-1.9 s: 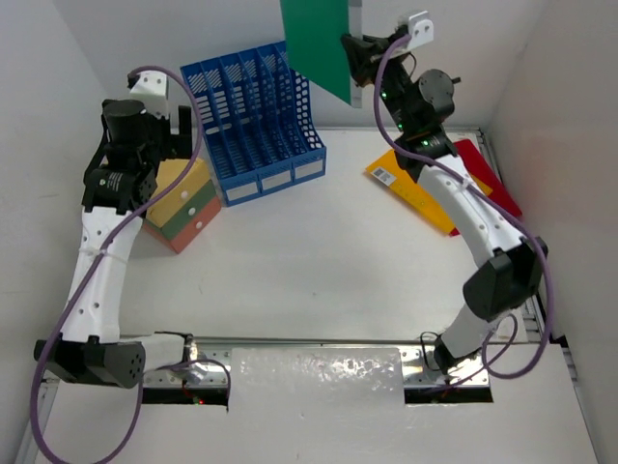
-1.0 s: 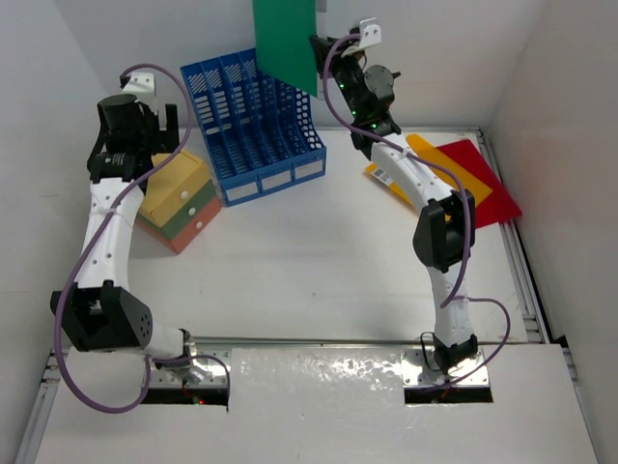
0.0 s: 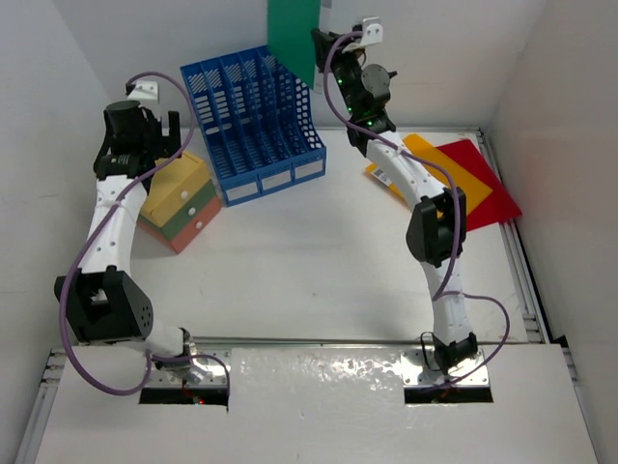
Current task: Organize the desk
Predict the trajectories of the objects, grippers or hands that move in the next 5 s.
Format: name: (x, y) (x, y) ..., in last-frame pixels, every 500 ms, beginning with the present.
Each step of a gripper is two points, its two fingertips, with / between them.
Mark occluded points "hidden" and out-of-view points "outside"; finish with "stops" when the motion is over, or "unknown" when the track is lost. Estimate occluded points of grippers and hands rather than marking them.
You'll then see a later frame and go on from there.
green folder: (298, 27) (269, 36) (259, 39) (274, 35) (290, 26) (297, 21) (297, 28) (295, 39) (280, 69) (276, 77) (273, 78)
robot's left gripper: (129, 139)/(170, 140) (130, 139)/(170, 141) (134, 141)/(173, 143) (135, 142)/(175, 144) (138, 147)/(177, 149) (140, 151)/(178, 153) (141, 154)/(179, 156) stops
robot's right gripper: (316, 30)/(319, 29) (295, 53)/(299, 51) (277, 66)/(280, 64) (286, 43)/(289, 41) (318, 16)/(321, 16) (321, 13)/(324, 13) (317, 27)/(321, 27) (313, 41)/(317, 41) (294, 89)/(297, 88) (287, 106)/(290, 105) (285, 109)/(287, 107)

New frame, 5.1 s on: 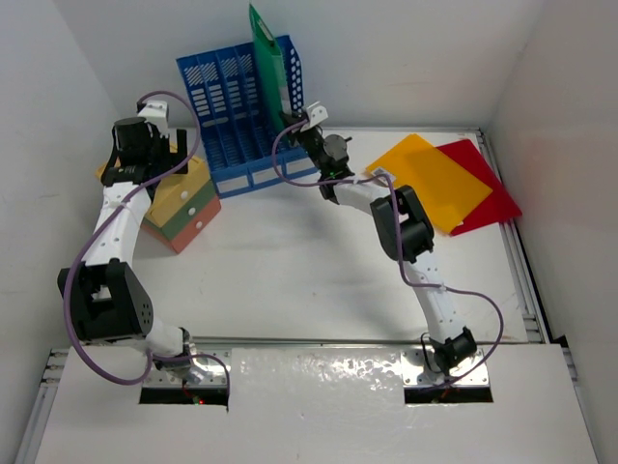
green folder: (272, 78) (280, 94) stops
yellow folder: (429, 184) (429, 184) (429, 184) (429, 184) (429, 184) (429, 184) (427, 185) (422, 189) (413, 184) (396, 161) (367, 108)
robot's left gripper: (142, 155)/(180, 158) (144, 155)/(181, 158) (144, 155)/(182, 158) (148, 141)/(185, 145) (148, 137)/(187, 143) (149, 137)/(187, 143) (149, 137)/(187, 143) (149, 137)/(187, 143) (149, 138)/(187, 144) (141, 137)/(182, 143) (137, 148)/(179, 153)
robot's right gripper: (283, 111)/(286, 110) (290, 140)/(293, 138) (292, 145)/(309, 135) (334, 139)/(363, 123) (374, 205)/(394, 187) (386, 191)/(398, 175) (397, 185)/(402, 178) (397, 187)/(398, 185) (397, 155)/(399, 153) (390, 150)/(393, 148) (388, 116)/(391, 114)

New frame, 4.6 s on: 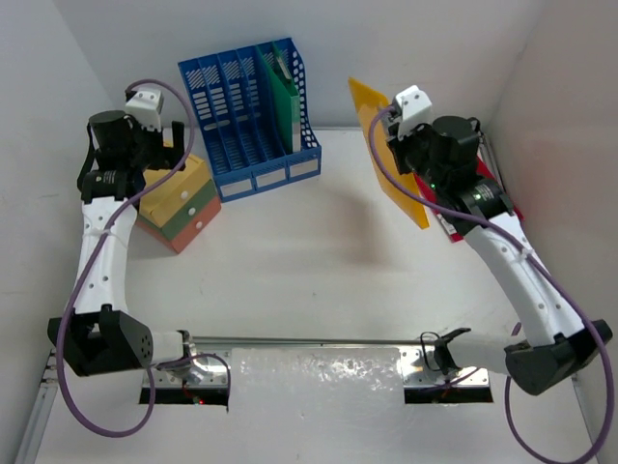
yellow folder: (390, 153) (358, 91) (314, 47) (266, 48) (270, 57) (273, 67) (271, 78) (266, 90) (265, 100) stops
robot's left gripper: (142, 142)/(183, 148) (136, 155)/(178, 161) (137, 172)/(178, 176) (138, 175)/(178, 179) (138, 174)/(178, 179) (139, 174)/(179, 179) (139, 174)/(179, 179) (139, 175)/(179, 180) (142, 174)/(181, 180) (150, 146)/(188, 156) (159, 149)/(195, 160)
robot's right gripper: (392, 140)/(395, 138) (386, 86)/(389, 84) (341, 10)/(344, 7) (286, 29)/(289, 28) (283, 25)/(286, 24) (276, 50)/(279, 49) (262, 91)/(265, 90) (258, 98)/(261, 96) (257, 142)/(281, 124) (370, 148)/(405, 137) (413, 191)/(436, 176)

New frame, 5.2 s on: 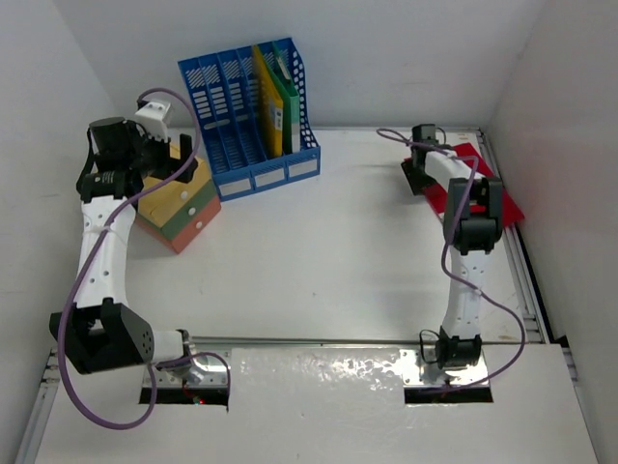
red folder: (463, 191) (465, 189) (461, 191) (432, 206) (416, 216) (414, 218) (418, 221) (425, 226) stops
robot's left gripper: (162, 152)/(196, 162) (166, 150)/(200, 160) (207, 159)/(235, 175) (260, 172)/(282, 193) (330, 201)/(347, 221) (348, 198)/(366, 213) (355, 194)/(369, 199) (365, 203)/(372, 204) (366, 222)/(366, 222) (366, 228)/(367, 228) (367, 220)/(368, 220)
robot's right gripper: (424, 193)/(449, 181) (422, 189)/(443, 188) (412, 189)/(434, 187) (386, 211)/(405, 204) (390, 238)/(410, 236) (407, 229)/(429, 235) (397, 226)/(416, 233) (394, 225)/(412, 234) (391, 217)/(406, 225) (386, 228)/(408, 225) (397, 262)/(415, 242)

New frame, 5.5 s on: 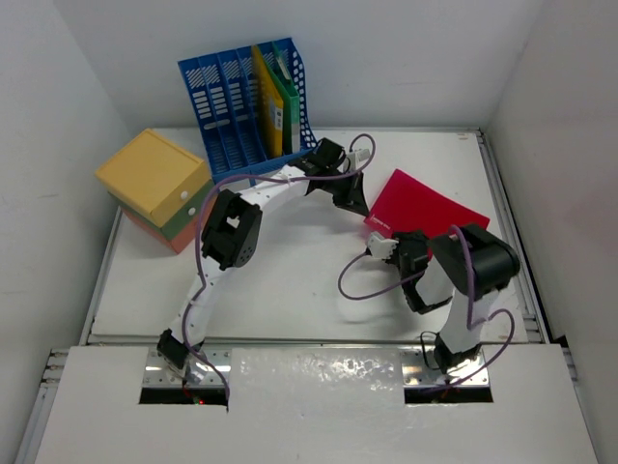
red folder: (426, 220) (418, 180) (409, 135) (400, 89) (308, 47) (244, 51) (244, 56) (248, 60) (246, 74) (251, 90) (251, 102)
robot's left gripper: (368, 214)/(368, 214) (361, 207)/(372, 209) (308, 108)/(338, 120) (180, 66)/(228, 78) (142, 122)/(181, 121) (140, 120)/(177, 119) (140, 121)/(175, 120) (140, 126)/(174, 126) (138, 131)/(172, 130) (142, 135)/(175, 134) (144, 137)/(176, 135)
robot's right gripper: (413, 242)/(418, 231) (422, 230)/(424, 227) (414, 209)/(418, 206) (401, 133)/(406, 131) (297, 25)/(303, 22) (233, 65)/(237, 62) (247, 60)/(252, 58) (248, 62)/(253, 61) (246, 104)/(250, 102) (254, 116)/(258, 115) (237, 136)/(258, 126)

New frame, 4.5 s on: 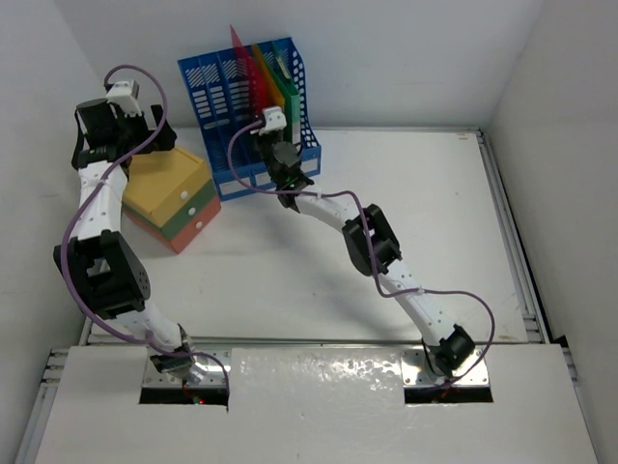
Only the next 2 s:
red folder: (252, 92) (251, 103) stops
robot's left gripper: (142, 135)/(175, 134) (144, 137)/(176, 135) (122, 123)/(160, 125) (94, 172)/(141, 173) (94, 233)/(138, 224)
robot's right gripper: (254, 116)/(258, 115) (237, 136)/(258, 126) (251, 158)/(277, 128) (396, 234)/(430, 231) (413, 237)/(446, 245)

